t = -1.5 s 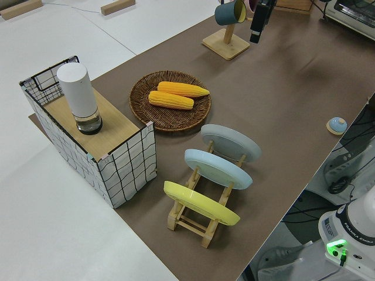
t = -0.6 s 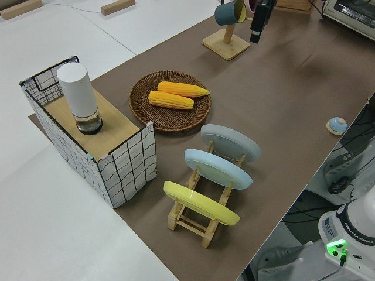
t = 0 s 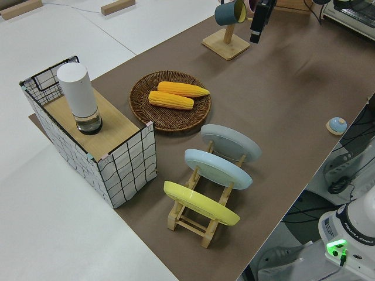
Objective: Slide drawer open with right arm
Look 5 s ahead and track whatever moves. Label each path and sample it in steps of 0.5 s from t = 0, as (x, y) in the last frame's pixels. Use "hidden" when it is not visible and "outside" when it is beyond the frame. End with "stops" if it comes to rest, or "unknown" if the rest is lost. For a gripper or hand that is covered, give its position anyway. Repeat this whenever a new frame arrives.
wooden drawer: hidden hidden hidden (297, 2) (300, 3) (303, 3) (306, 4) stops

